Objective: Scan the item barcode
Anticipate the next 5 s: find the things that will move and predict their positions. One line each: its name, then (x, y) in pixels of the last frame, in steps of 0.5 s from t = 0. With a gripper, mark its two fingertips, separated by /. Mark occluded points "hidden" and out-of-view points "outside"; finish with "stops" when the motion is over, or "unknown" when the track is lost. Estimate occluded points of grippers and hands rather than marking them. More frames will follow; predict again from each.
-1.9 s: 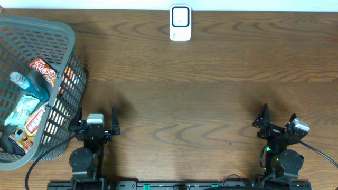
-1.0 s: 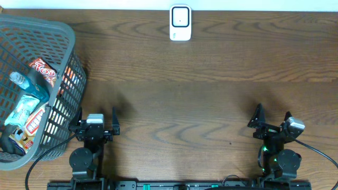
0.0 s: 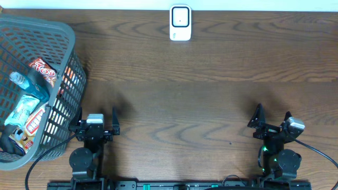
robot's left gripper: (82, 108)/(112, 108) (82, 107)/(112, 108) (82, 107)/(112, 108) (82, 107)/(112, 108) (90, 105)/(120, 109) (92, 98)/(125, 109) (99, 80)/(129, 93) (85, 75)/(119, 83) (9, 82)/(31, 50) (4, 127)/(2, 95) (35, 137)/(33, 112)

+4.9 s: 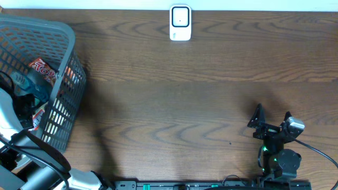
yellow and white snack bag: (31, 128) (31, 128) (32, 126) (16, 98) (66, 82) (105, 85) (144, 89) (176, 91) stops
robot's left gripper: (33, 137)/(32, 111) (44, 136)/(40, 116) (39, 126)/(39, 125) outside (71, 77)/(71, 76) (156, 87)/(158, 87) (173, 88)/(178, 88) (156, 76)/(182, 77) (36, 66)/(65, 46) (2, 91)/(23, 66) (8, 90)/(30, 70)

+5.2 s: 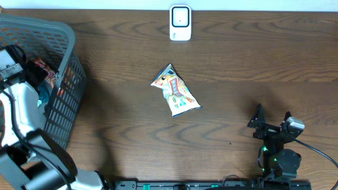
blue mouthwash bottle: (31, 88) (29, 87) hidden (37, 61) (129, 58) (190, 65) (195, 73) (201, 82) (206, 87) (209, 86) (209, 86)
robot's left gripper: (12, 93)/(32, 73) (19, 85)/(26, 79) (5, 79)/(12, 72) (18, 61)/(26, 53) (132, 53)/(140, 51) (192, 75)/(200, 75) (199, 77)/(209, 78) (189, 86)/(201, 86) (172, 81)/(194, 83) (133, 65)/(165, 64) (51, 62)/(87, 48)

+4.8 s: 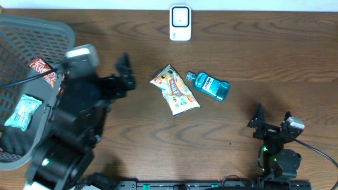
light teal wipes packet: (23, 112) hidden hidden (23, 112) (23, 112) hidden hidden (33, 112) hidden hidden hidden
robot's left gripper: (89, 61)/(123, 54) outside/(30, 55) outside/(1, 87) (21, 121)/(22, 95) (26, 121)/(28, 97) (29, 110)/(29, 109) (24, 104)/(24, 103) (13, 106)/(16, 84) (39, 124)/(39, 99) (41, 121)/(42, 103) (37, 113)/(37, 103)

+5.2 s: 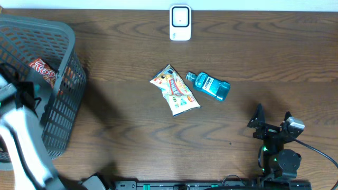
light teal wipes packet: (24, 96) (44, 61) (144, 98) stops
red Top chocolate bar: (48, 76) hidden (48, 76) (48, 76) (48, 76) (48, 76) (47, 76) (41, 77) (35, 78) hidden (71, 36)
robot's left gripper: (19, 100)/(19, 89) (56, 71)/(59, 61) (130, 84)/(139, 78) (141, 95)/(150, 90) (95, 53)/(125, 42) outside/(19, 53) (17, 81)/(40, 64) (36, 90)/(57, 76) (46, 88)/(47, 87) (7, 77)/(8, 76) (86, 41)/(87, 41)

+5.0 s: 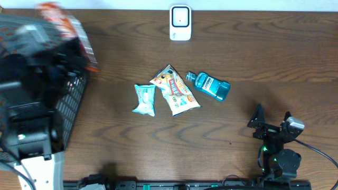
red Top chocolate bar: (71, 36) (166, 88) (179, 98) (192, 109) (202, 117) stops
robot's left gripper: (86, 41)/(87, 41) (169, 91)/(170, 91) (196, 109)/(197, 110) (185, 83)/(204, 94) (28, 65)/(57, 47) (16, 87)/(29, 64) (51, 89)/(66, 74) (60, 76)/(78, 66) (57, 82)/(76, 73) (68, 79)/(69, 78) (14, 68)/(16, 66)

